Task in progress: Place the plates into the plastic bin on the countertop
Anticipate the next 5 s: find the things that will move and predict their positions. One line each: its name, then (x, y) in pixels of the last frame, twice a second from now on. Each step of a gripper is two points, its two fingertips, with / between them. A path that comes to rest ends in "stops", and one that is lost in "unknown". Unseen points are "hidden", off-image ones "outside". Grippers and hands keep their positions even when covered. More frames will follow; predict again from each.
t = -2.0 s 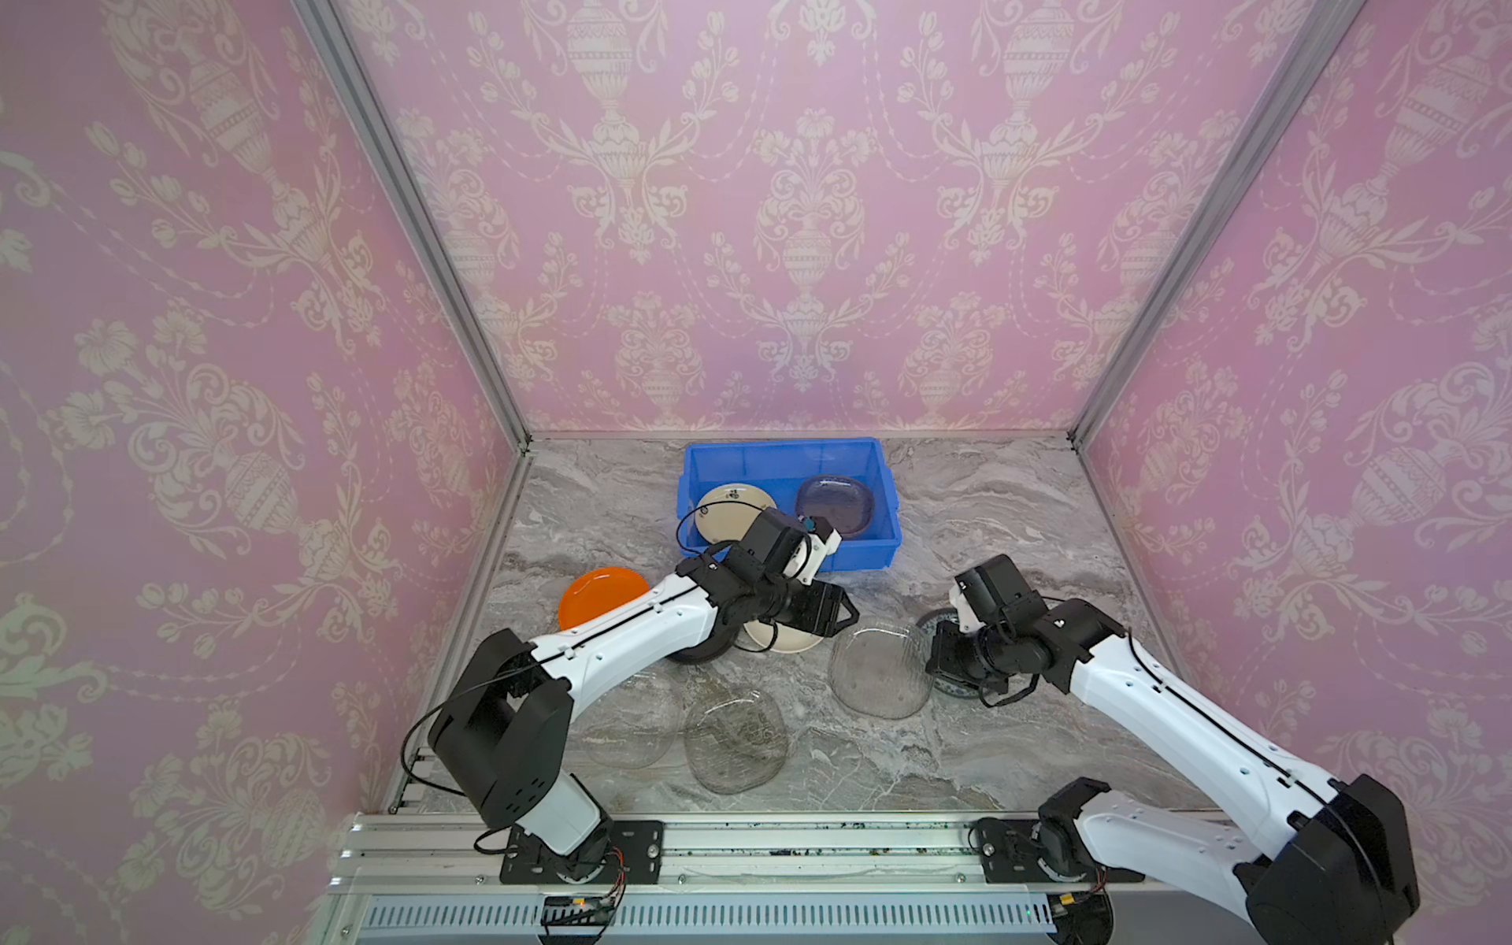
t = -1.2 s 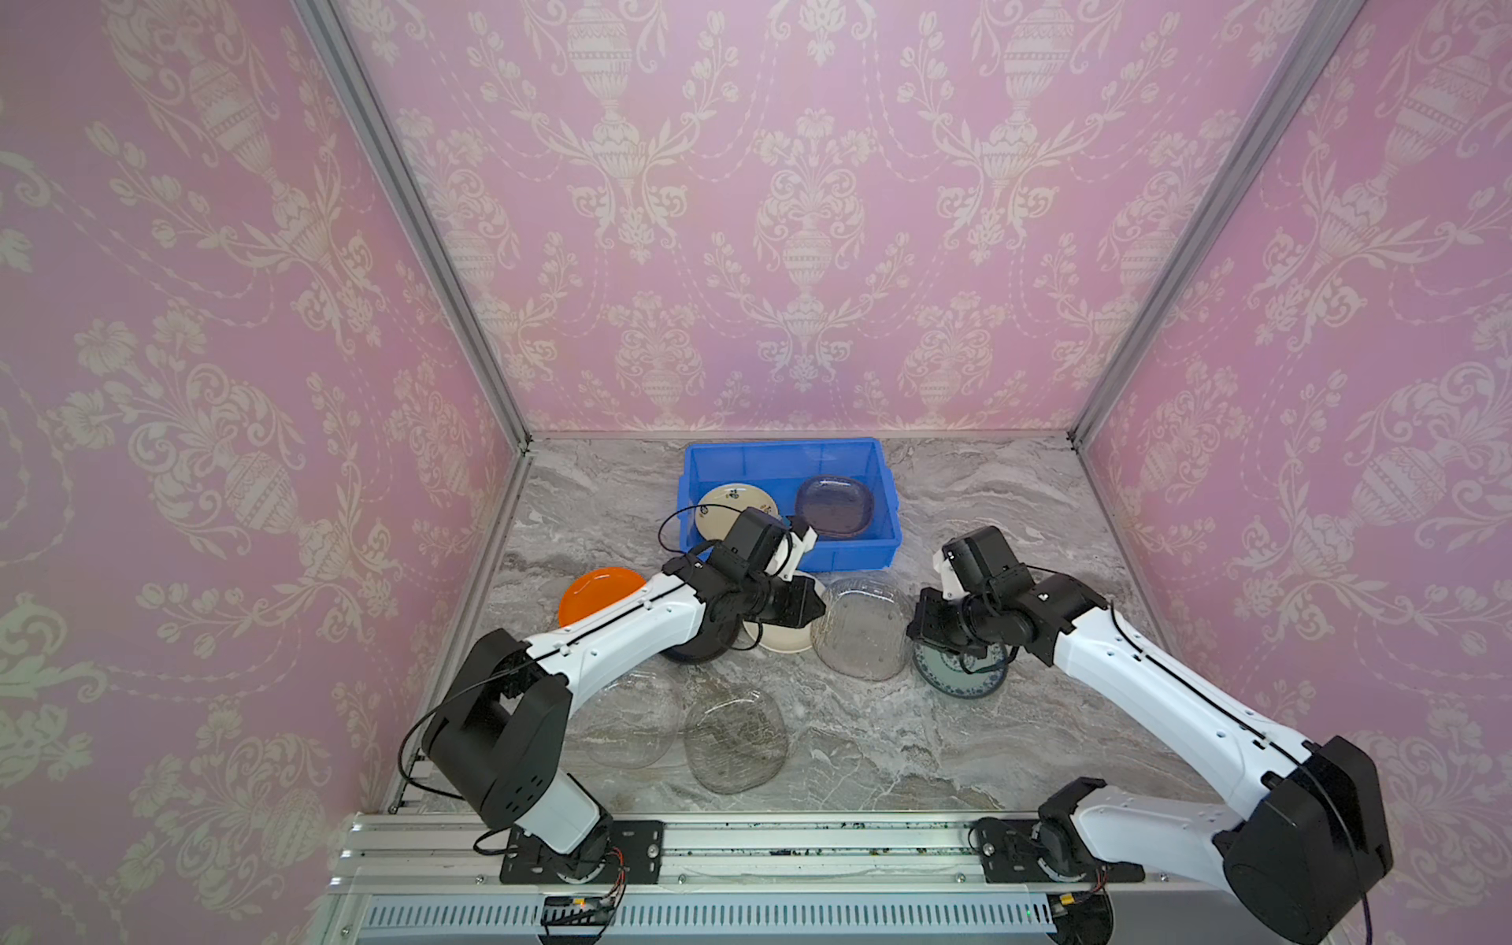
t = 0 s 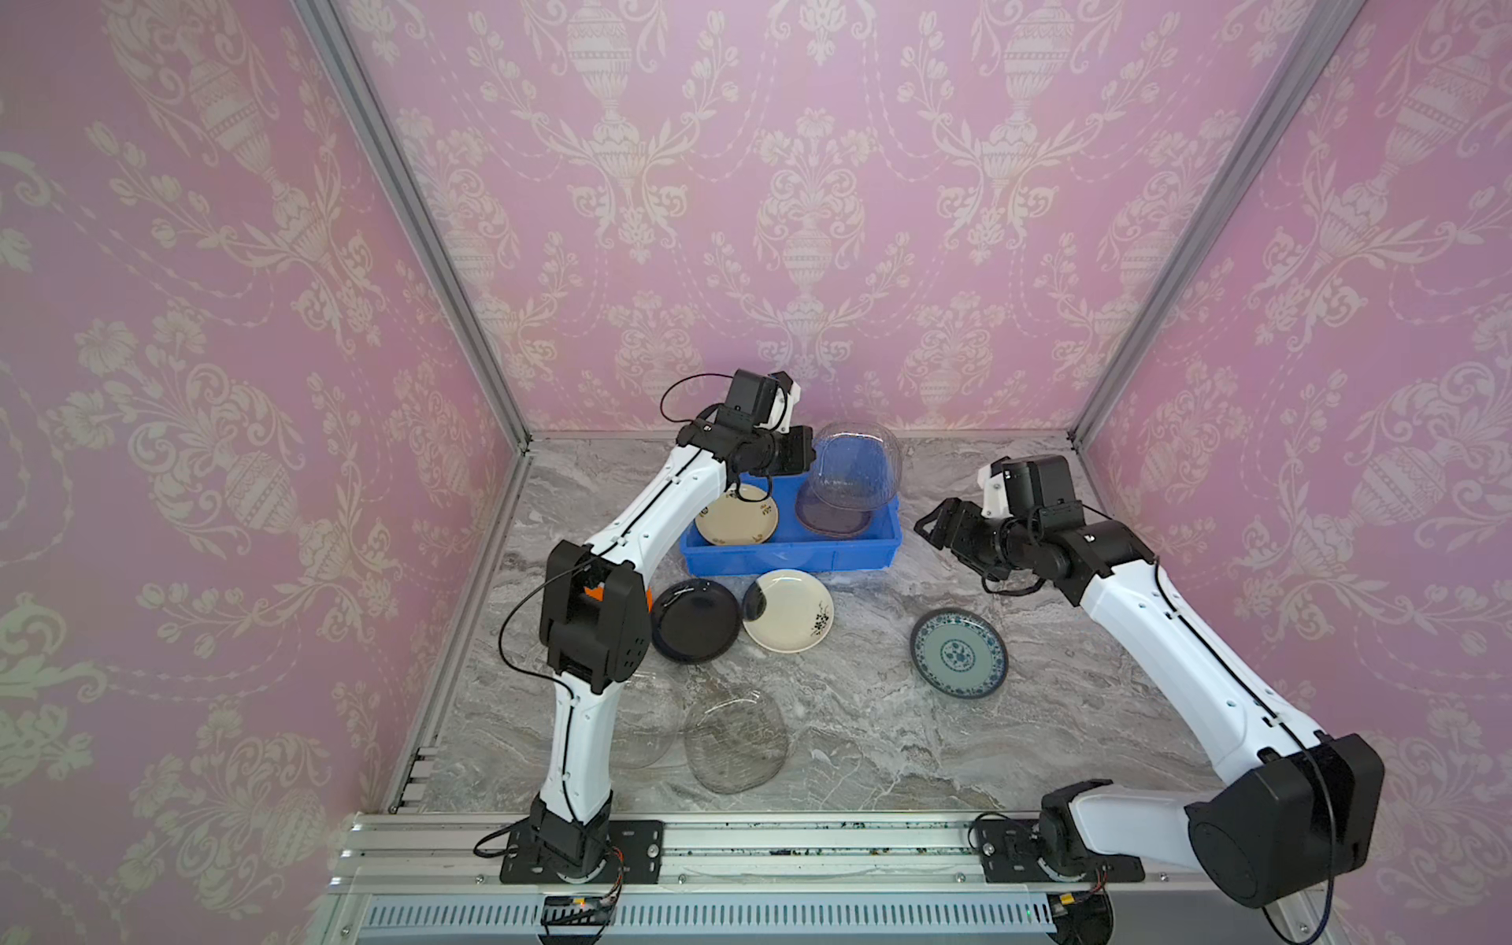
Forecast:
clear greyish glass plate: (853, 468) (845, 482) (836, 497) stops
clear smoky glass plate: (735, 739) (735, 739) (735, 739) (735, 739) (735, 739) (735, 739) (735, 739) (735, 739) (741, 740) (748, 742) (823, 659)
robot's left gripper: (811, 455)/(812, 455) (807, 464)/(808, 464) (796, 486)/(797, 486) (786, 482)/(808, 481) (783, 483)/(808, 482) (754, 475)/(788, 473) (711, 564)/(749, 561) (703, 590)/(741, 586) (703, 593)/(741, 589) (706, 594)/(743, 589) (758, 589)/(791, 590)
robot's right gripper: (917, 527)/(951, 547) (919, 524)/(952, 546) (916, 525)/(949, 547) (915, 532)/(948, 554) (901, 537)/(932, 555) (835, 623)/(862, 625) (793, 690)/(810, 686) (769, 714)/(786, 708) (771, 724)/(785, 720) (786, 719)/(786, 719) (873, 653)/(874, 653)

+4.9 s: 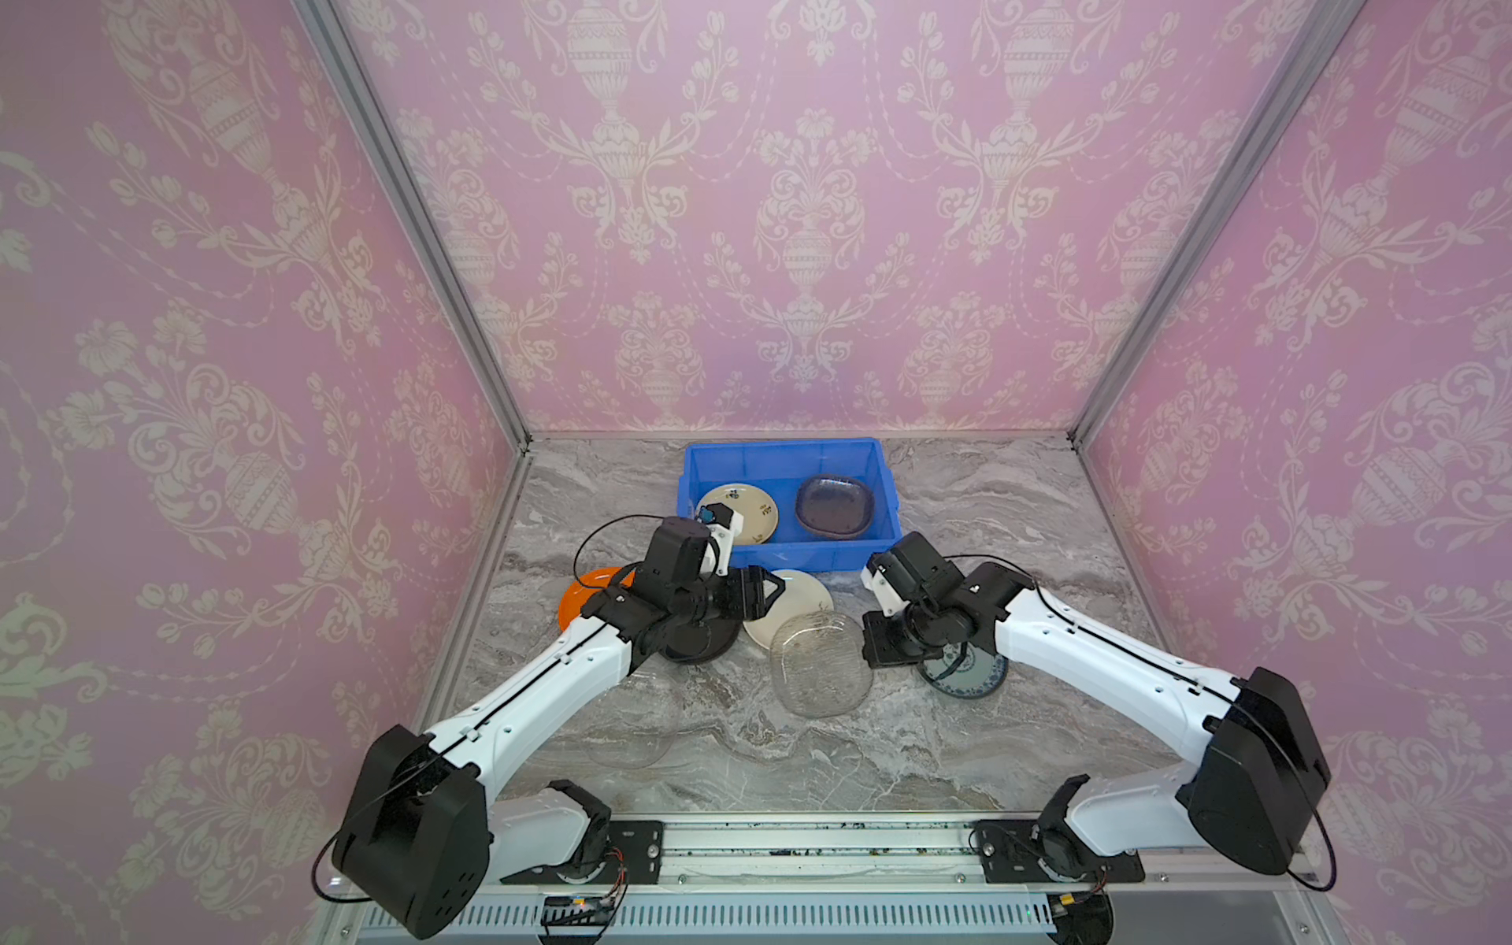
clear smoky glass plate: (820, 664) (843, 628) (836, 619) (839, 607) (846, 506) (842, 492) (837, 494) stops
robot's left gripper: (751, 587)/(784, 587) (774, 598)/(805, 598) (789, 605)/(804, 604) (799, 595)/(800, 595) (804, 494)/(806, 494) (810, 452)/(811, 452) (799, 478)/(800, 478) (792, 487)/(815, 486) (787, 480)/(821, 480) (755, 454)/(808, 454) (692, 564)/(746, 553)
robot's right gripper: (864, 655)/(865, 655) (889, 628)/(890, 628) (881, 621)/(881, 621) (882, 609)/(888, 611) (922, 551)/(954, 565) (939, 529)/(970, 547) (937, 530)/(966, 548) (934, 529)/(963, 547) (928, 530)/(956, 548) (868, 579)/(897, 589) (791, 645)/(812, 646)

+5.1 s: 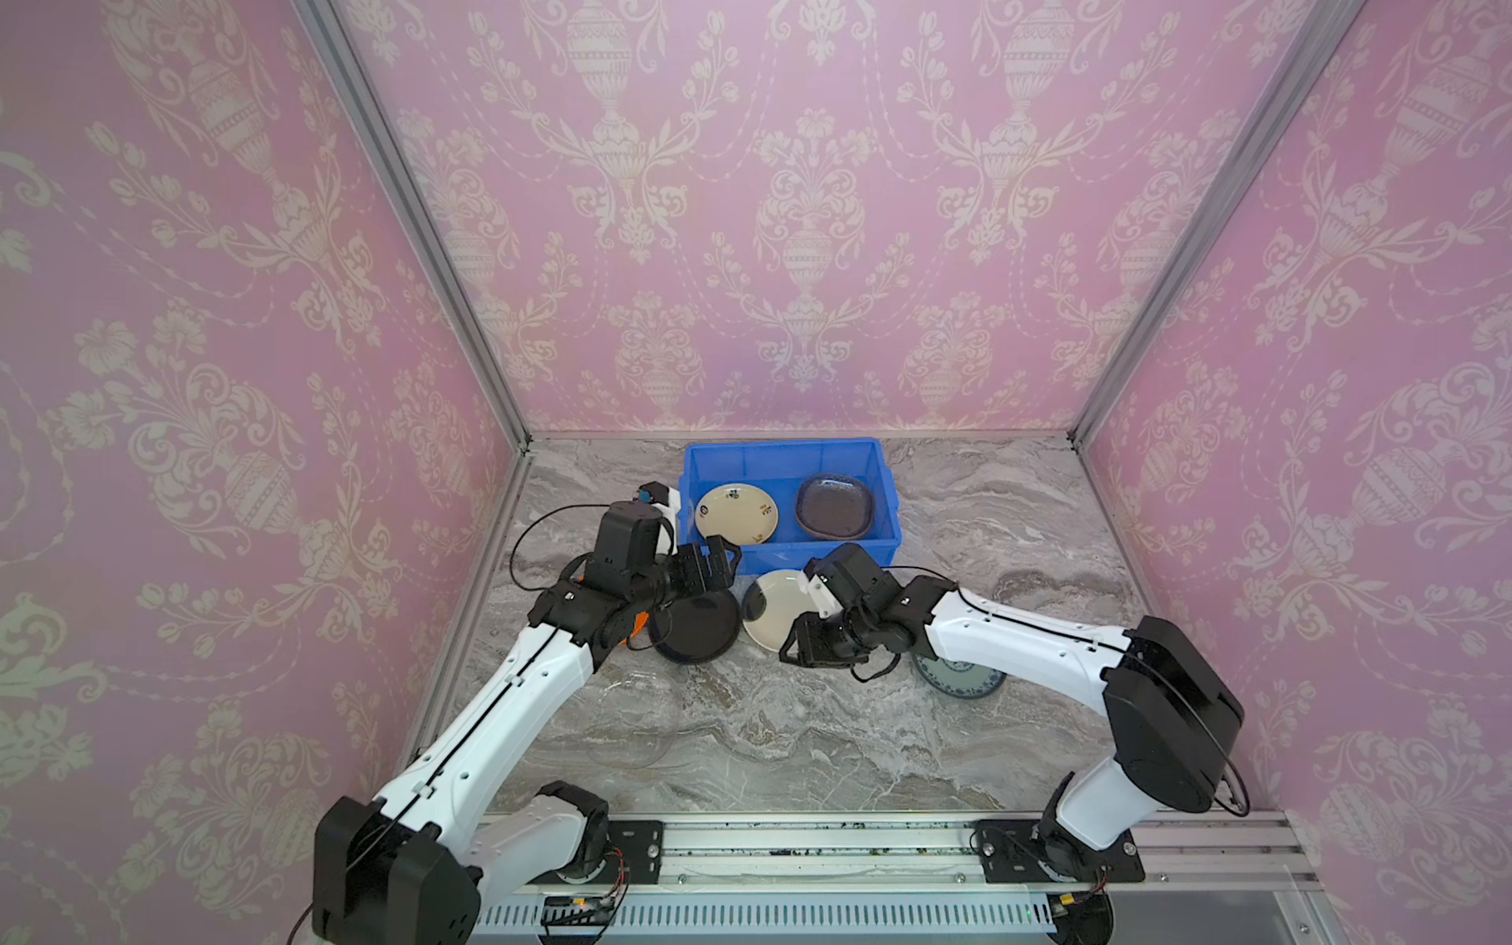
clear ribbed glass plate: (628, 718) (628, 718) (628, 718) (628, 718) (628, 718) (660, 702) (728, 641) (785, 614) (792, 609) (794, 606) (796, 596)
robot's left gripper: (684, 565)/(738, 553) (630, 597)/(670, 568) (627, 602)/(660, 570) (626, 604)/(660, 572) (626, 608)/(660, 576) (627, 605)/(661, 574) (664, 589)/(700, 567) (737, 585)/(766, 582) (747, 600)/(763, 599) stops
robot's right gripper: (781, 655)/(801, 656) (692, 688)/(712, 686) (674, 716)/(691, 716) (670, 716)/(684, 716) (672, 716)/(678, 717) (694, 704)/(695, 704) (777, 649)/(778, 649) (835, 626)/(836, 626) stops

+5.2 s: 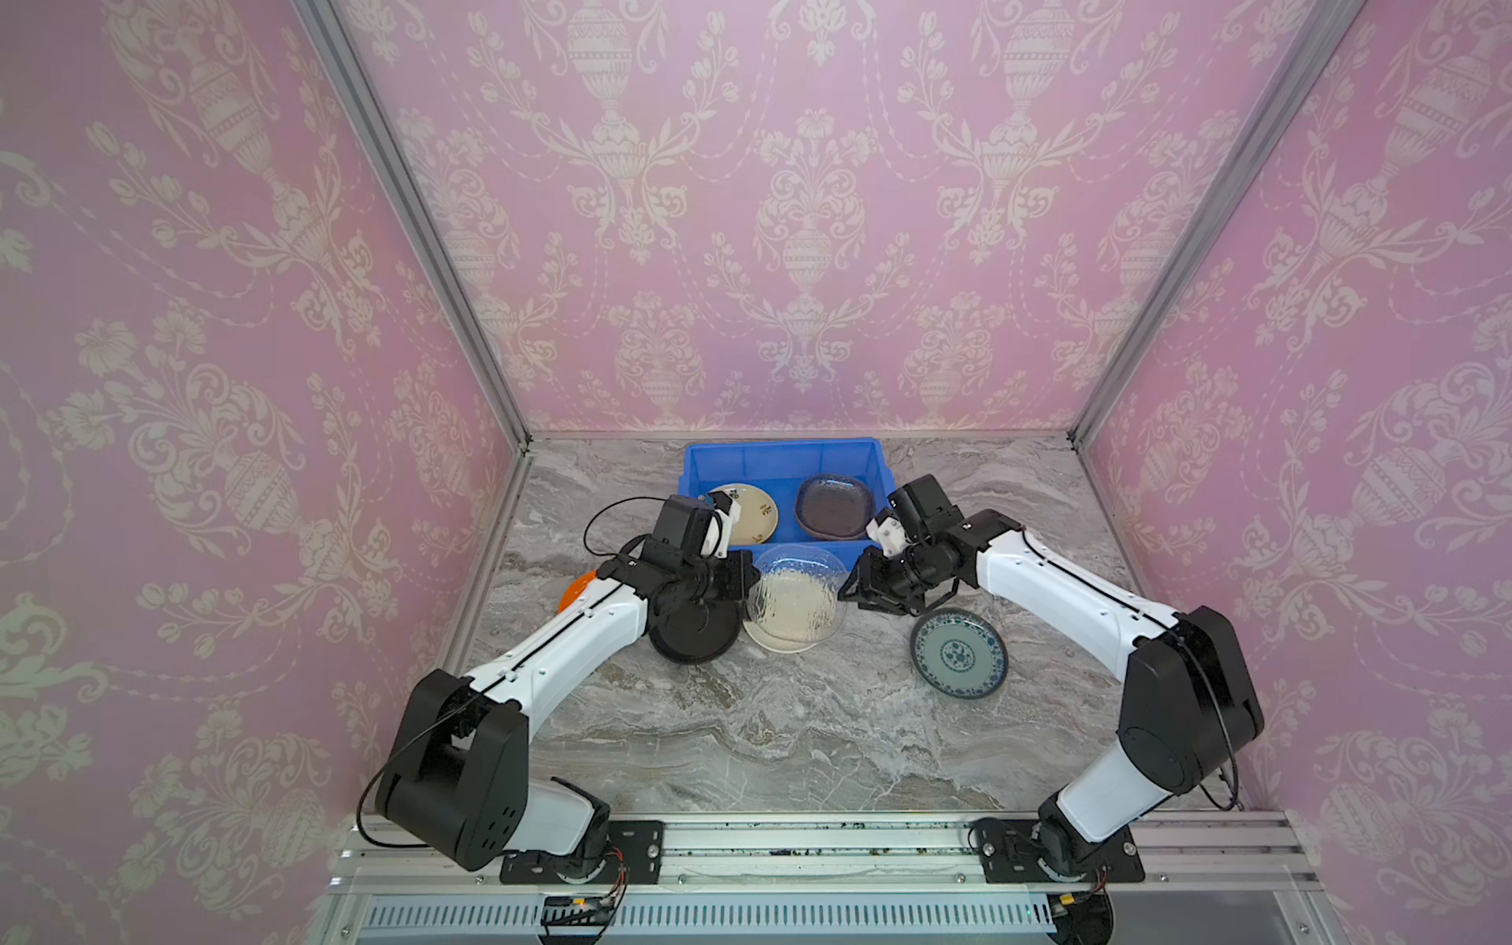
clear ribbed glass plate: (796, 593) (832, 504) (843, 476) (834, 490) (834, 499) stops
robot's left gripper: (756, 577)/(758, 576) (795, 460)/(797, 460) (803, 460)/(804, 460) (793, 476)/(794, 476) (796, 486)/(798, 486) (780, 484)/(817, 480) (803, 472)/(843, 470) (816, 490)/(854, 486) (821, 490)/(858, 484) (826, 448)/(868, 442) (797, 472)/(842, 470)
robot's right gripper: (840, 596)/(859, 604) (898, 522)/(919, 537) (905, 513)/(926, 529) (901, 515)/(921, 531) (901, 515)/(920, 530) (902, 512)/(921, 528) (910, 538)/(929, 553) (924, 582)/(945, 597) (968, 596)/(989, 613) (1006, 643)/(1024, 661) (1006, 681)/(1019, 699)

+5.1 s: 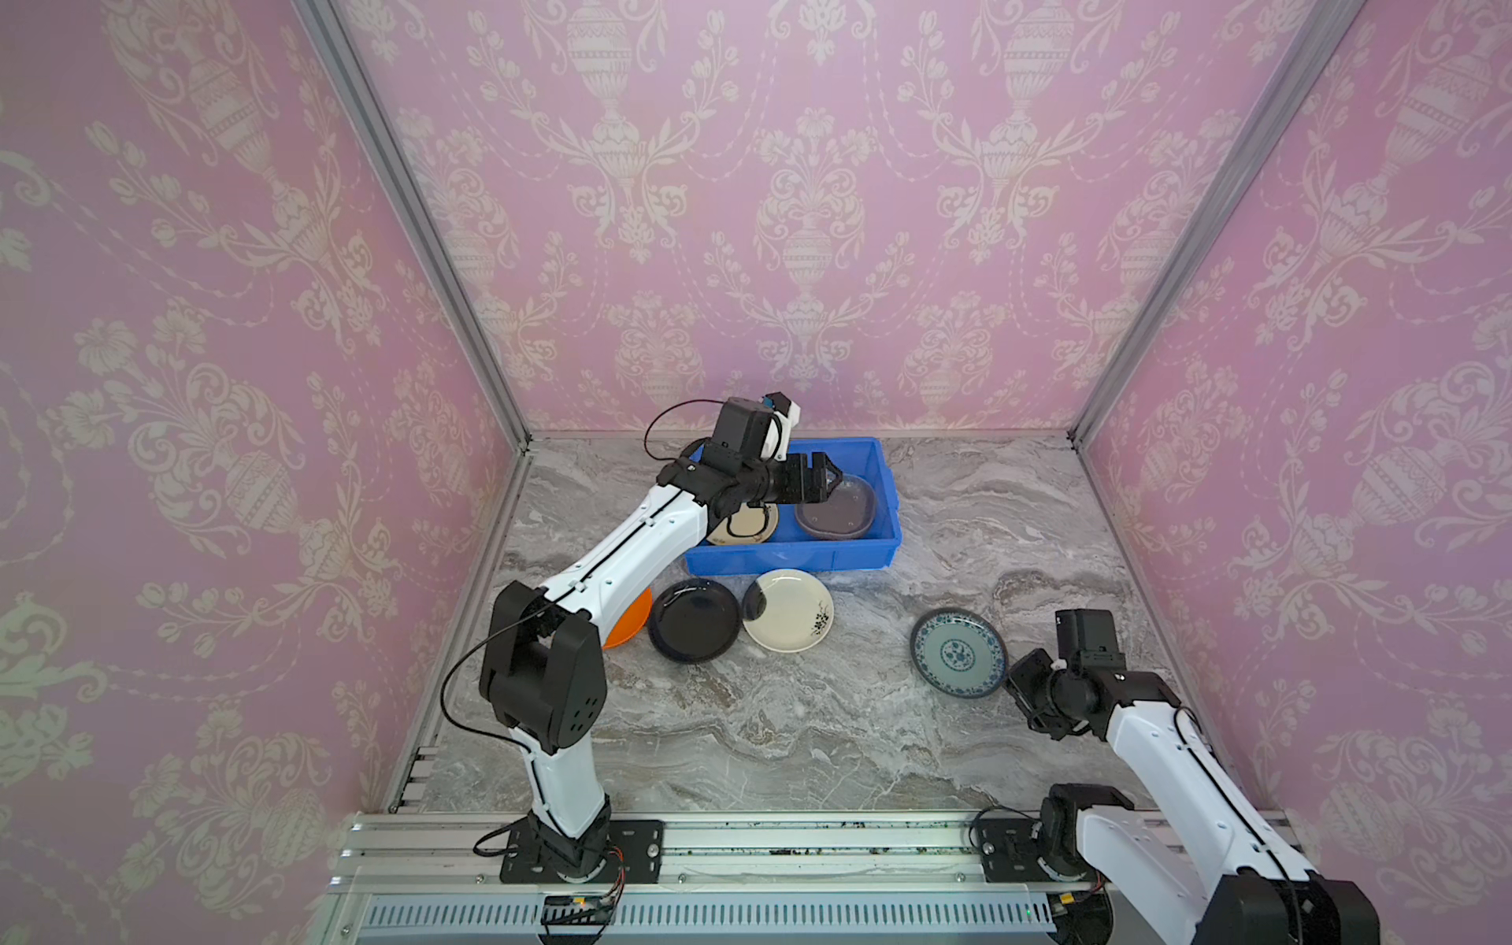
blue-green patterned plate: (959, 652) (959, 652) (957, 649) (959, 640) (947, 613) (899, 574) (866, 556) (850, 543) (811, 517) (749, 482) (740, 504)
robot's left gripper: (794, 479)/(840, 477) (791, 497)/(835, 493) (797, 506)/(837, 499) (798, 512)/(837, 505) (807, 536)/(843, 529) (832, 540)/(859, 535) (840, 546)/(844, 545) (828, 540)/(831, 538) (778, 544)/(812, 526) (698, 533)/(742, 515) (687, 544)/(730, 525)
robot's right gripper: (1004, 683)/(1017, 701) (993, 681)/(1004, 698) (989, 673)/(995, 683) (989, 675)/(991, 677) (998, 625)/(999, 628) (933, 592)/(935, 594) (903, 566)/(905, 567) (887, 553)/(889, 554) (860, 510)/(861, 511) (787, 480)/(788, 480) (771, 502)/(772, 503)

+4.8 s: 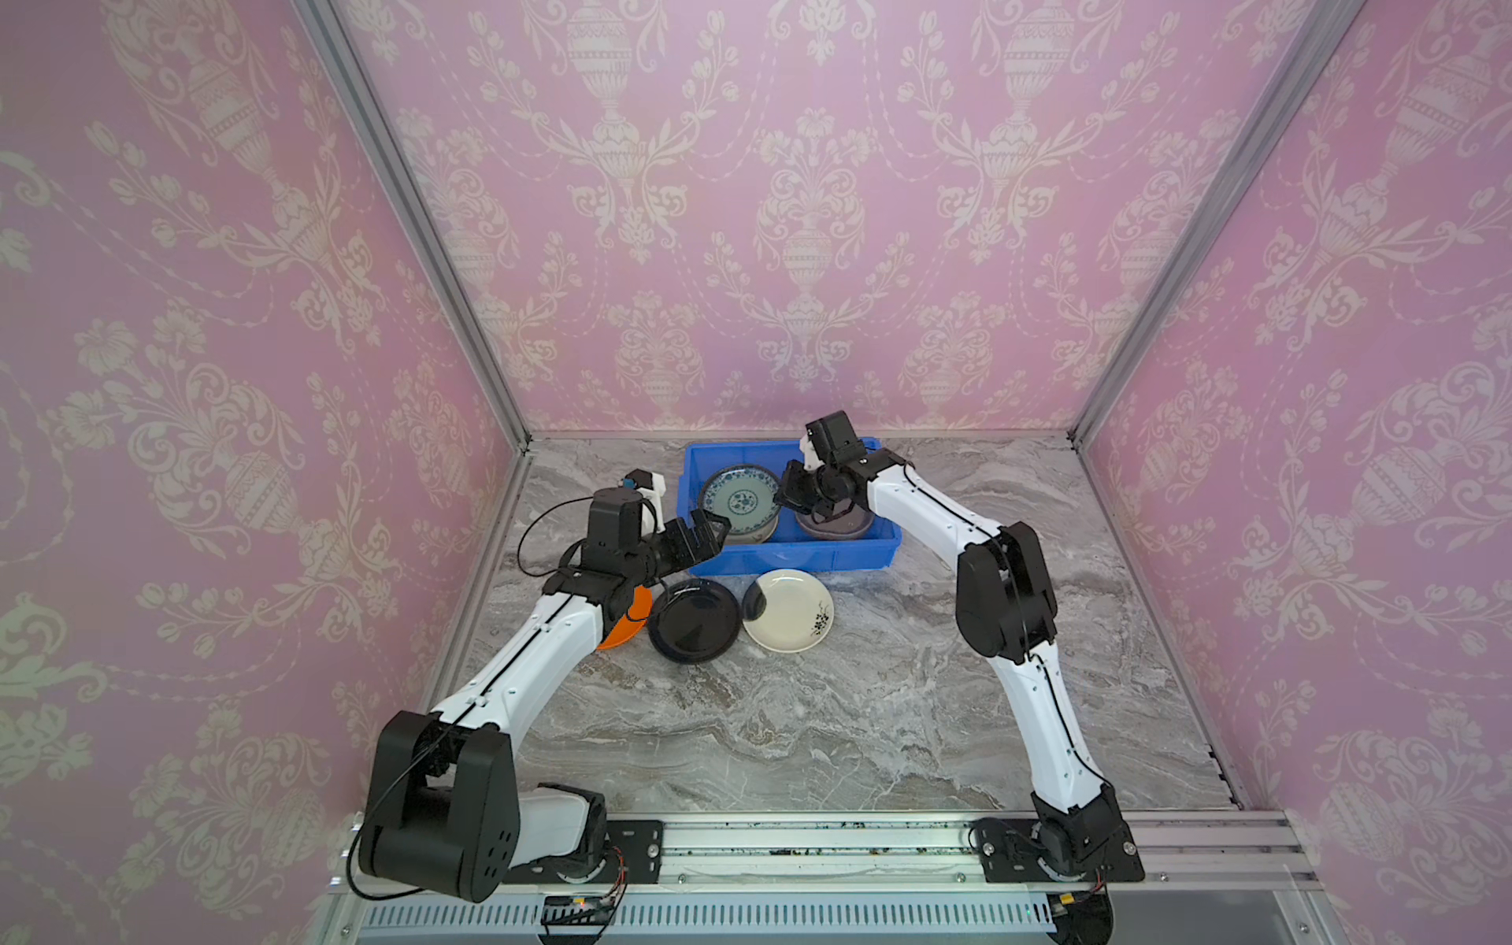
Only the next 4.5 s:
robot's left gripper: (685, 544)/(728, 524) (688, 546)/(731, 527) (690, 549)/(732, 530) (693, 555)/(734, 536) (695, 554)/(736, 535) (695, 555)/(736, 536) (694, 558)/(735, 539) (705, 557)/(747, 540) (729, 569)/(772, 558) (727, 580)/(770, 569)
robot's right gripper: (775, 498)/(776, 498) (769, 506)/(770, 506) (764, 505)/(774, 510) (761, 511)/(779, 517) (763, 508)/(783, 514) (763, 509)/(784, 515) (756, 512)/(775, 518) (791, 498)/(809, 505) (856, 615)/(880, 622) (845, 640)/(863, 647)

